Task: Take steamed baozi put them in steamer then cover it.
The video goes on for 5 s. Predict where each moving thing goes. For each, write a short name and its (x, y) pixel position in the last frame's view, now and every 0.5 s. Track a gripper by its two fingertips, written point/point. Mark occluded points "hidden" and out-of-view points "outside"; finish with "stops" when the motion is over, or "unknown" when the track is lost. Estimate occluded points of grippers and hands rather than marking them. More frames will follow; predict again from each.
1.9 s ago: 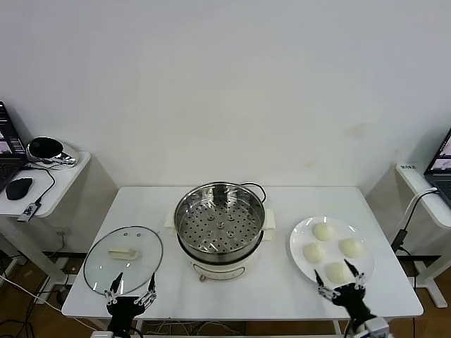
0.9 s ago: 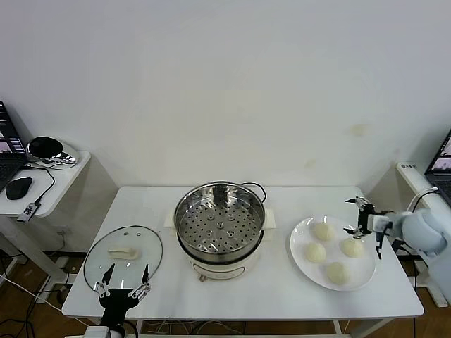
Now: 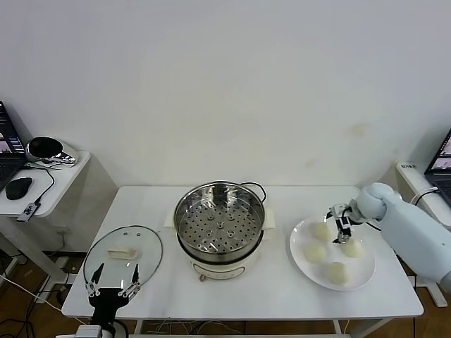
white baozi: (323, 231) (323, 231) (323, 230) (309, 199) (270, 187) (230, 192) (219, 201) stops
robot's left gripper: (104, 264)/(138, 265) (104, 263)/(137, 264) (104, 262)/(137, 264) (108, 259)/(141, 261) (104, 253)/(138, 255) (97, 252)/(131, 253) (95, 251)/(130, 252) (94, 251)/(128, 251) (94, 247)/(129, 248) stops
robot's right gripper: (328, 221)/(333, 243) (324, 223)/(328, 241) (324, 222)/(328, 236) (309, 187)/(314, 203) (254, 176)/(264, 192) (218, 191)/(232, 201) (212, 200)/(228, 207) (210, 196)/(233, 205) (245, 174)/(265, 194) (310, 198)/(321, 224) (328, 228)/(336, 254)

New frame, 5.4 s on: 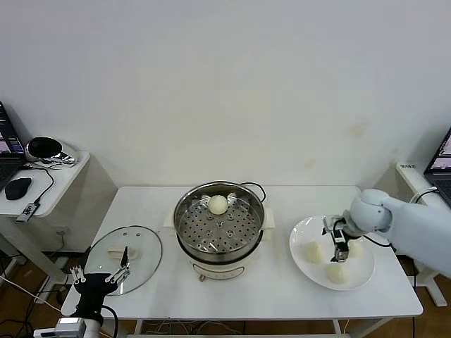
white baozi: (314, 252) (314, 252) (314, 252) (310, 226) (293, 202) (236, 199) (203, 216) (196, 222) stops
robot's right gripper: (325, 238)/(332, 263) (316, 241)/(322, 265) (315, 245)/(319, 263) (321, 231)/(323, 246) (289, 186)/(291, 203) (226, 195)/(227, 212) (200, 212)/(202, 229) (198, 213)/(199, 232) (217, 192)/(221, 217) (289, 196)/(299, 222) (334, 233)/(345, 260)

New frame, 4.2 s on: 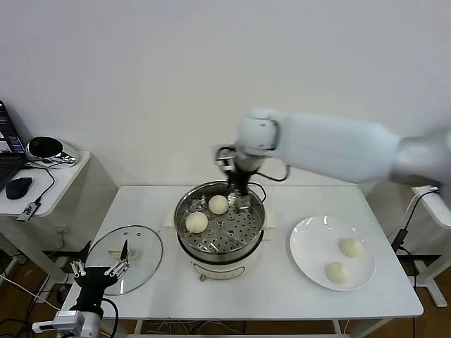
white baozi: (338, 273) (338, 273) (338, 273) (338, 273) (338, 272) (338, 272) (337, 246) (300, 193) (238, 206) (216, 228) (217, 238)
robot's left gripper: (91, 242)/(126, 241) (95, 243)/(130, 243) (94, 247)/(129, 247) (92, 250)/(126, 249) (92, 250)/(127, 249) (93, 250)/(127, 249) (93, 246)/(128, 245) (90, 242)/(125, 242) (82, 243)/(118, 241) stops
robot's right gripper: (241, 190)/(249, 215) (313, 209)/(324, 235) (339, 244)/(351, 272) (341, 260)/(351, 287) (338, 265)/(347, 288) (341, 266)/(346, 282) (337, 237)/(341, 252) (295, 184)/(300, 200) (230, 199)/(240, 212) (211, 227)/(226, 236) (213, 238)/(231, 244)

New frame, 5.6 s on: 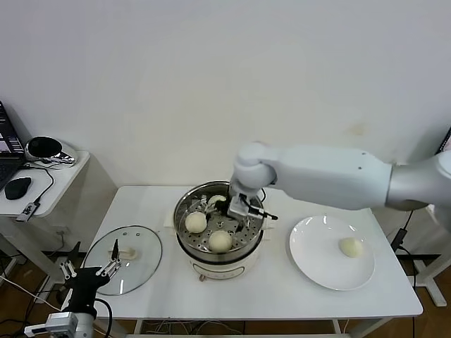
white baozi: (351, 247) (351, 247) (351, 247) (351, 247) (351, 247) (349, 243) (340, 223) (331, 203) (273, 195) (247, 207) (243, 215)
robot's left gripper: (80, 242)/(117, 240) (84, 239)/(121, 238) (88, 240)/(124, 239) (83, 243)/(120, 242) (82, 244)/(119, 243) (83, 244)/(120, 243) (83, 243)/(120, 242) (91, 241)/(127, 241) (93, 241)/(129, 241) (88, 241)/(124, 240) (88, 240)/(125, 239)
robot's right gripper: (212, 220)/(238, 232) (271, 189)/(287, 213) (332, 211)/(342, 237) (352, 228)/(360, 253) (351, 234)/(358, 258) (352, 237)/(357, 258) (353, 235)/(358, 252) (331, 195)/(335, 213) (271, 184)/(273, 204) (249, 201)/(250, 220) (249, 208)/(250, 226)

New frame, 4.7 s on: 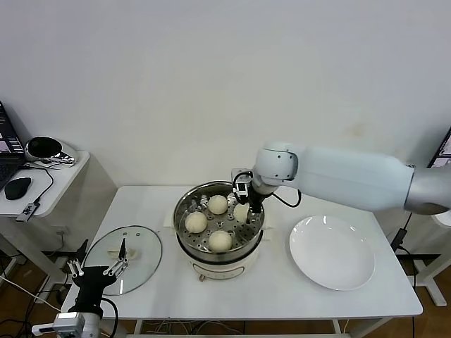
robot's left gripper: (88, 240)/(124, 240) (89, 240)/(125, 240) (88, 240)/(125, 239) (90, 240)/(127, 240) (97, 243)/(132, 242) (98, 246)/(133, 251) (103, 259)/(119, 277) (112, 254)/(117, 272) (112, 242)/(114, 259) (119, 236)/(121, 253) (120, 229)/(124, 247)
robot's right gripper: (249, 204)/(250, 223) (247, 210)/(248, 228) (247, 203)/(247, 228) (252, 187)/(250, 214) (260, 154)/(244, 180) (332, 192)/(303, 204) (406, 229)/(369, 230) (442, 245)/(401, 240) outside/(416, 244) outside/(423, 249) outside/(426, 250)

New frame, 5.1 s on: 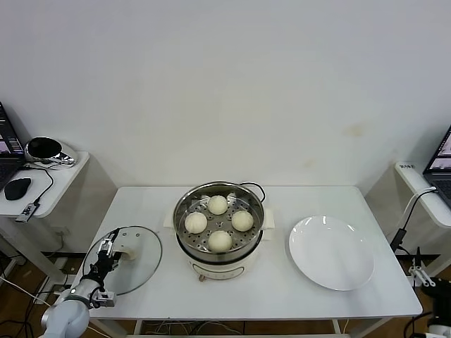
glass lid with cream handle: (123, 261) (123, 261) (120, 261) (129, 245) (139, 228) (148, 211) (195, 210) (215, 215) (218, 217) stops
robot's left gripper: (120, 229)/(124, 246) (118, 233)/(121, 244) (116, 239)/(117, 241) (101, 230)/(102, 231) (84, 199)/(85, 201) (133, 185)/(134, 187) (187, 182)/(187, 184) (211, 183)/(212, 186) (216, 189)/(216, 191) (216, 190)/(216, 192) (216, 188)/(217, 195)
robot's right gripper: outside/(426, 250) outside/(426, 251) outside/(424, 251) outside/(412, 249) (437, 252)/(396, 248) (425, 253)/(386, 249) (420, 254)/(381, 249) (420, 255)/(381, 251) (418, 255)/(379, 251) stops

